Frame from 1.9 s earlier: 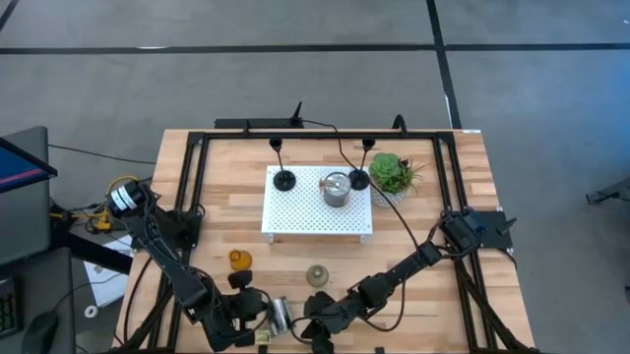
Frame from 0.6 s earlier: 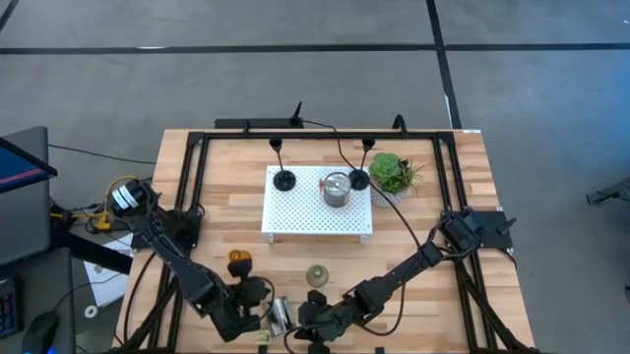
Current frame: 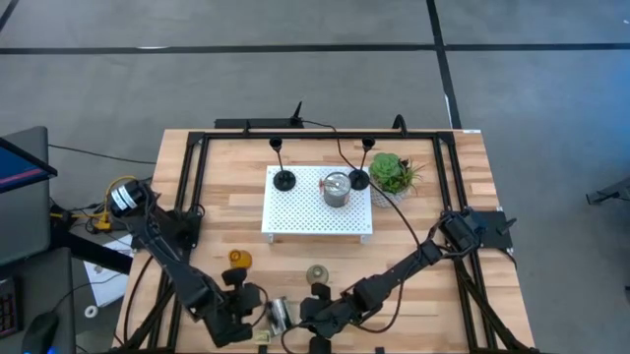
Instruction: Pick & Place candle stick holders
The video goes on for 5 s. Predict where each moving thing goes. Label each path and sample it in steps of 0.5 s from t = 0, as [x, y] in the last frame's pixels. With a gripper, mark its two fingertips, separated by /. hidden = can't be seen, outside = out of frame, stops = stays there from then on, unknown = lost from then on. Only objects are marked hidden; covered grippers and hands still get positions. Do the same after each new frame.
glass jar candle holder: [279, 316] [284, 316] [291, 317] [295, 318] [294, 323] [291, 328] [290, 332] [289, 339] [288, 344] stops
robot's left gripper: [260, 303]/[260, 303] [262, 315]/[262, 316] [277, 313]/[277, 313] [279, 319]/[279, 320] [278, 333]/[278, 334] [281, 341]/[281, 341] [281, 341]/[281, 341] [288, 331]/[288, 331] [287, 322]/[287, 322] [280, 317]/[280, 317] outside
robot's right gripper: [300, 327]/[300, 327] [296, 312]/[296, 312] [298, 313]/[298, 313] [310, 321]/[310, 321] [306, 329]/[306, 329] [305, 334]/[305, 334] [301, 336]/[301, 336] [294, 324]/[294, 324] [294, 316]/[294, 316] [300, 300]/[300, 300] [305, 318]/[305, 318]

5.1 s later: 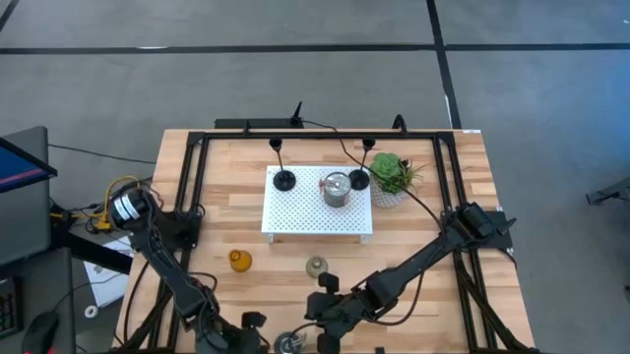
glass jar candle holder: [288, 344] [290, 343] [308, 321] [329, 298] [344, 284] stops
robot's left gripper: outside outside [305, 343]/[305, 343] [327, 309]/[327, 310] [332, 303]/[332, 303] [305, 333]/[305, 333] [284, 338]/[284, 338] [285, 323]/[285, 324] stops
robot's right gripper: [305, 318]/[305, 318] [304, 316]/[304, 316] [307, 314]/[307, 314] [334, 298]/[334, 298] [350, 296]/[350, 296] [350, 301]/[350, 301] [345, 295]/[345, 295] [347, 299]/[347, 299] [345, 302]/[347, 292] [345, 301]/[347, 290] [342, 297]/[343, 296]

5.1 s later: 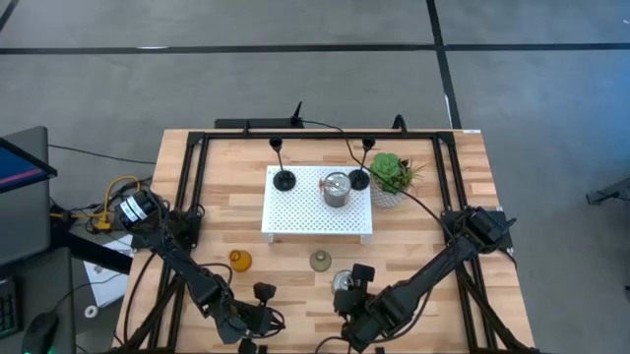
glass jar candle holder: [345, 283] [346, 282] [345, 279] [327, 264] [302, 218] [301, 207] [300, 196] [301, 196] [302, 194] stops
robot's right gripper: [343, 297]/[343, 296] [343, 295]/[343, 295] [340, 291]/[340, 291] [324, 277]/[324, 277] [300, 229]/[300, 229] [291, 206]/[291, 206] [293, 201]/[293, 201] [295, 198]/[295, 198] [298, 195]/[298, 195] [298, 197]/[298, 195] [296, 200]/[296, 194]

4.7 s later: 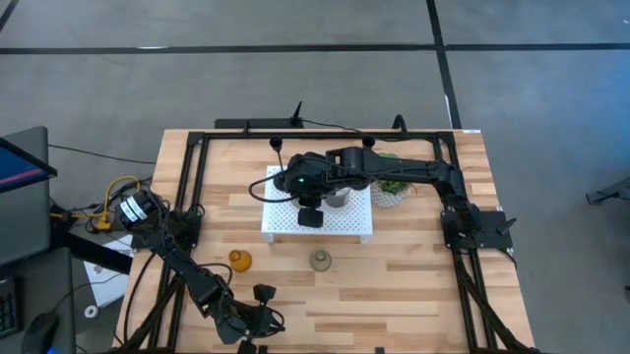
robot's right gripper: [298, 198]/[298, 194] [297, 204]/[298, 198] [326, 252]/[326, 249] [339, 281]/[339, 280] [334, 295]/[334, 295] [332, 295]/[332, 295] [336, 278]/[336, 278] [336, 274]/[336, 274] [323, 267]/[323, 264] [322, 273]/[324, 256] [318, 274]/[320, 255]

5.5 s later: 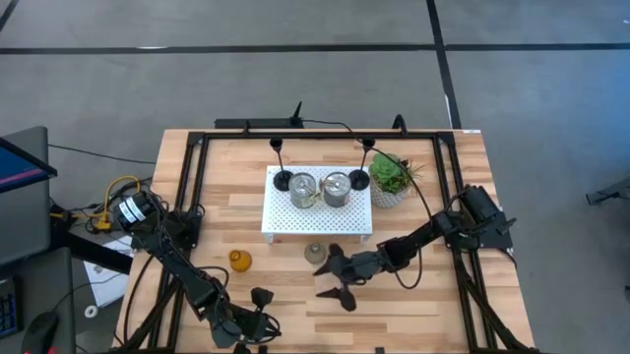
robot's right gripper: [316, 295]/[313, 276] [317, 298]/[315, 281] [320, 305]/[322, 287] [316, 277]/[325, 260] [310, 266]/[319, 251] [310, 257]/[320, 242] [307, 249]/[318, 235] [303, 248]/[314, 236] [307, 245]/[311, 240] [310, 262]/[313, 258] [314, 284]/[317, 279]

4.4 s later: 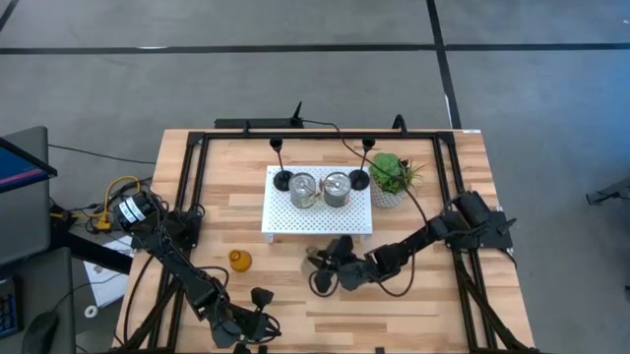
olive green glass candlestick holder: [312, 263] [321, 262] [329, 261] [346, 240] [354, 228] [355, 221] [355, 216] [353, 213] [351, 214] stops
robot's right gripper: [309, 257]/[312, 253] [314, 282]/[317, 277] [318, 272]/[322, 267] [344, 235]/[348, 230] [351, 226]/[356, 222] [351, 219]/[356, 215] [352, 211]/[357, 208] [349, 209]/[355, 205] [348, 210]/[353, 207] [345, 215]/[355, 209] [340, 216]/[351, 208]

